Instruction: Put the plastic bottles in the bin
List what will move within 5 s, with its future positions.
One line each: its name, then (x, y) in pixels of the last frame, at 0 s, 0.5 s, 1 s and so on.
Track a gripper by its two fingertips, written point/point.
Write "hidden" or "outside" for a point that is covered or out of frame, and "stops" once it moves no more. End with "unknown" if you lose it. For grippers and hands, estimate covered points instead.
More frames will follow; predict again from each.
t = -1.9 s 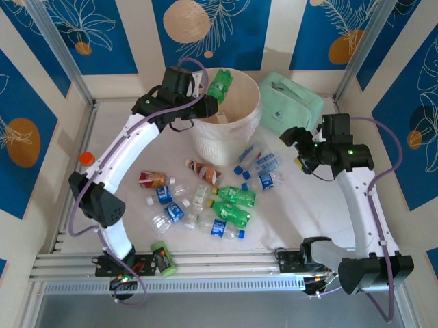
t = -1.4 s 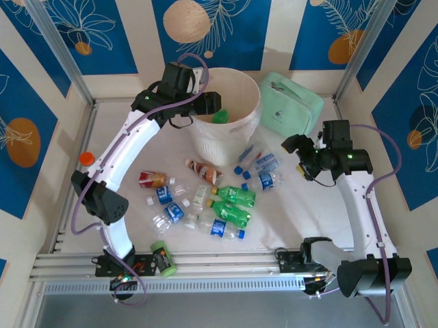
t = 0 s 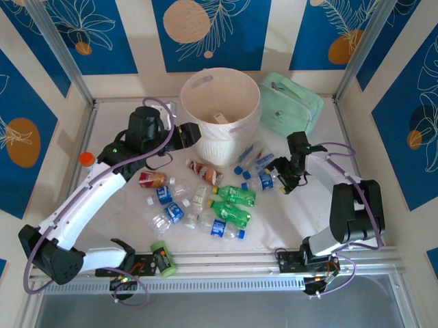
clear round bottle with blue label: (264, 182) (264, 182) (267, 180) (271, 172) (273, 153) (268, 143) (266, 141) (264, 139) (251, 113) (219, 78) (217, 102)
robot's left gripper: (188, 134)/(200, 131) (190, 135)/(201, 132) (190, 135)/(201, 132) (194, 136)/(206, 133) (229, 147)/(238, 148) (240, 145)/(247, 145) (246, 147)/(251, 146) (247, 146)/(250, 146) (233, 124)/(237, 124) (203, 92)/(209, 91) (204, 105)/(210, 103)
robot's right gripper: (270, 174)/(282, 188) (269, 175)/(280, 188) (270, 176)/(280, 187) (282, 163)/(292, 174) (284, 137)/(291, 149) (279, 128)/(284, 138) (273, 126)/(278, 136) (273, 123)/(278, 134) (280, 115)/(288, 131) (280, 144)/(300, 163) (288, 152)/(305, 173)

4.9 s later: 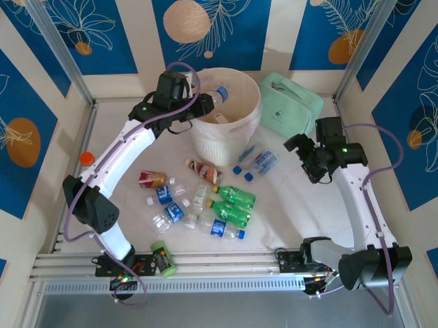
clear round bottle with blue label: (216, 98) (224, 118) (220, 123) (220, 123) (219, 122) (219, 122) (219, 122) (219, 122) hidden hidden hidden
clear square bottle with blue cap: (264, 163) (264, 163) (264, 163) (266, 166) (268, 168) (271, 166) (275, 155) (279, 144) (269, 139) (260, 134) (257, 132)
robot's left gripper: (205, 105)/(211, 103) (201, 104)/(215, 100) (194, 112)/(206, 111) (197, 136)/(207, 134) (199, 135)/(209, 133) (202, 136)/(212, 135) (203, 135)/(213, 134) (227, 143)/(237, 144) (240, 152)/(249, 154) (243, 151)/(251, 154) (245, 151)/(250, 153)
robot's right gripper: (290, 149)/(307, 171) (283, 159)/(302, 178) (270, 157)/(286, 172) (263, 157)/(278, 170) (263, 161)/(277, 173) (267, 166)/(278, 175) (275, 151)/(286, 161) (277, 130)/(287, 139) (265, 116)/(272, 125) (255, 119)/(261, 127) (252, 119)/(259, 128)

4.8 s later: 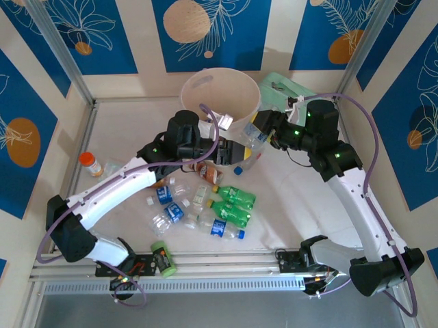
clear square bottle with blue cap: (257, 132) (257, 131) (255, 127) (248, 109) (230, 71) (223, 74) (233, 97) (235, 115) (233, 116) stops
robot's left gripper: (244, 150)/(251, 153) (245, 151)/(249, 153) (244, 148)/(247, 150) (235, 133)/(239, 134) (220, 99)/(225, 97) (219, 95)/(224, 92) (220, 104)/(227, 98) (220, 104)/(230, 96) (205, 108)/(219, 104) (195, 127)/(209, 123) (195, 129)/(208, 126)
robot's right gripper: (251, 119)/(258, 128) (252, 119)/(259, 128) (254, 114)/(266, 128) (281, 116)/(295, 133) (279, 129)/(294, 145) (279, 137)/(294, 154) (279, 140)/(294, 157) (278, 141)/(293, 158) (269, 149)/(283, 166) (258, 154)/(272, 170) (255, 145)/(268, 162)

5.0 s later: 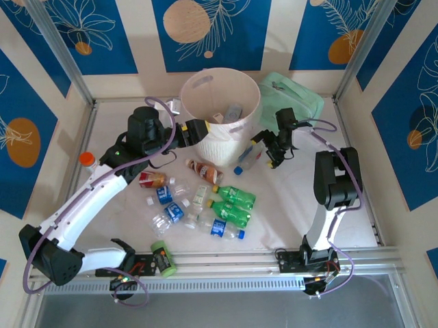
clear bottle with red and blue label: (250, 157) (254, 159) (259, 164) (262, 166) (263, 166) (266, 166) (273, 147) (267, 124) (264, 117) (261, 116) (261, 115)
robot's left gripper: (195, 129)/(208, 126) (194, 130)/(207, 127) (194, 131)/(207, 128) (192, 130)/(205, 126) (191, 130)/(204, 126) (191, 130)/(204, 126) (198, 126)/(209, 122) (238, 136)/(244, 135) (243, 135)/(247, 135) stops
robot's right gripper: (255, 146)/(268, 162) (263, 154)/(275, 169) (273, 162)/(287, 177) (259, 152)/(276, 165) (264, 162)/(278, 170) (266, 161)/(277, 167) (276, 136)/(286, 144) (273, 106)/(277, 114) (271, 102)/(272, 110) (265, 102)/(267, 111) (265, 102)/(267, 111)

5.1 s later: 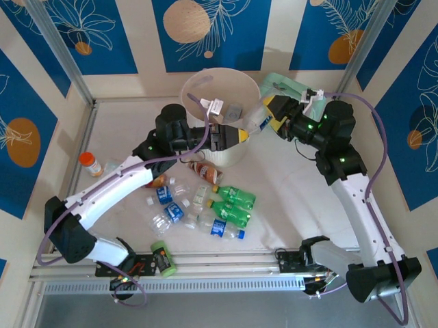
clear bottle with red and blue label: (261, 114) (240, 102) (230, 87) (223, 91) (217, 106) (214, 115) stops
robot's left gripper: (245, 135)/(247, 136) (224, 126)/(228, 128) (207, 98)/(214, 100) (217, 103)/(223, 105) (210, 106)/(226, 112) (139, 118)/(164, 115) (135, 177)/(154, 163) (142, 182)/(156, 164) (143, 185)/(155, 168) (145, 185)/(155, 171) (148, 181)/(155, 170)
robot's right gripper: (265, 101)/(268, 113) (292, 104)/(299, 123) (282, 134)/(291, 152) (275, 145)/(284, 163) (274, 146)/(284, 164) (270, 148)/(281, 165) (265, 150)/(277, 167) (251, 159)/(265, 173) (246, 161)/(261, 175) (243, 163)/(258, 176) (238, 166)/(253, 177)

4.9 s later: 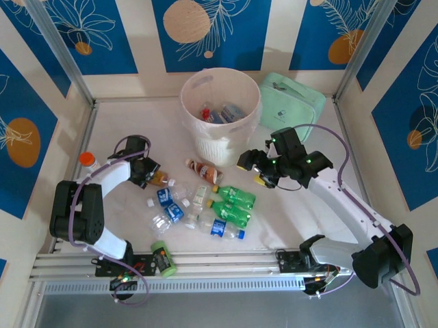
amber bottle with red label: (155, 178) (163, 159) (180, 136) (196, 116) (203, 110) (208, 104) (227, 93) hidden hidden hidden hidden
robot's left gripper: (147, 181)/(155, 170) (153, 157)/(159, 147) (168, 119)/(171, 111) (192, 114)/(194, 108) (196, 114)/(198, 108) (194, 114)/(200, 102) (172, 114)/(185, 104) (157, 145)/(172, 132) (152, 158)/(167, 146) (155, 160)/(169, 148) (157, 163)/(170, 150)
robot's right gripper: (239, 166)/(255, 177) (216, 161)/(232, 167) (204, 145)/(216, 148) (203, 139)/(213, 142) (205, 136)/(211, 138) (209, 132)/(214, 133) (228, 112)/(233, 114) (231, 104)/(243, 112) (227, 108)/(242, 114) (228, 186)/(245, 182) (219, 233)/(234, 220)

